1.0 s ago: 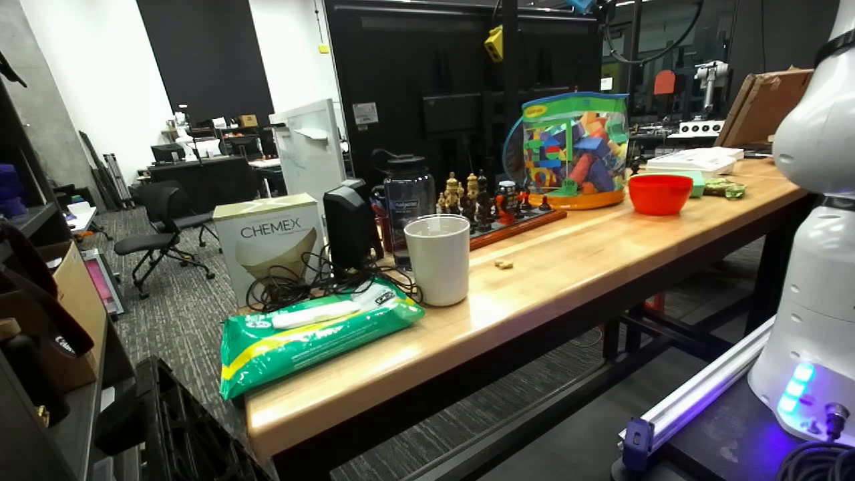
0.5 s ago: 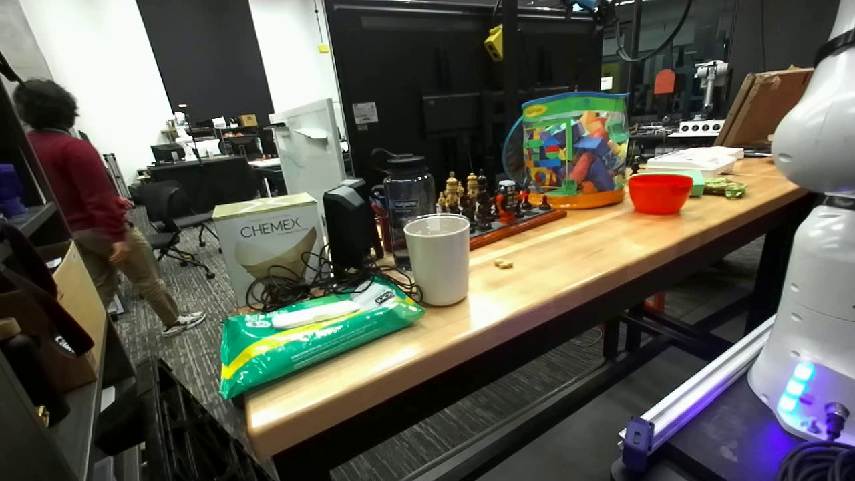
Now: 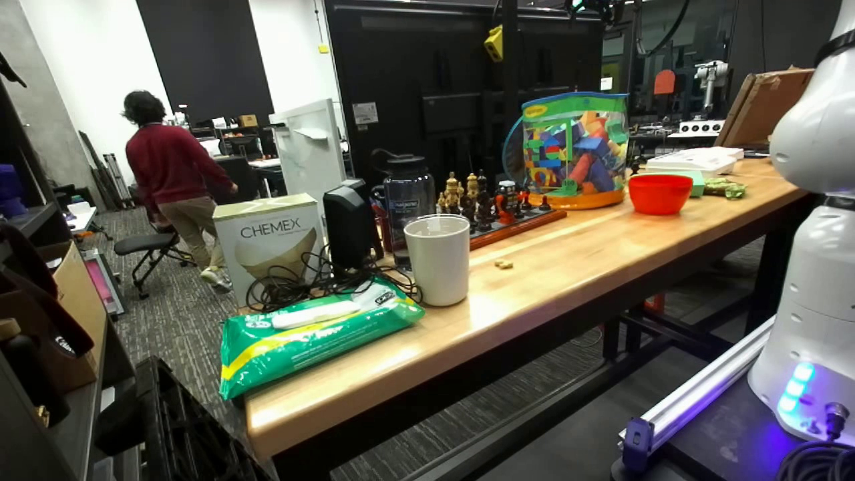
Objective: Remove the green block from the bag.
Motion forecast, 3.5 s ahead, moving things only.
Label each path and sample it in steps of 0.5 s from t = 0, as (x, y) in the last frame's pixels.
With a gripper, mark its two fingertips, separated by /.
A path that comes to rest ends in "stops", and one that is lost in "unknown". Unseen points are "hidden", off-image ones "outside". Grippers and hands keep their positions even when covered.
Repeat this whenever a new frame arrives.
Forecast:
gripper: (602, 36)/(573, 27) (608, 38)/(575, 33) (612, 43)/(578, 41) stops

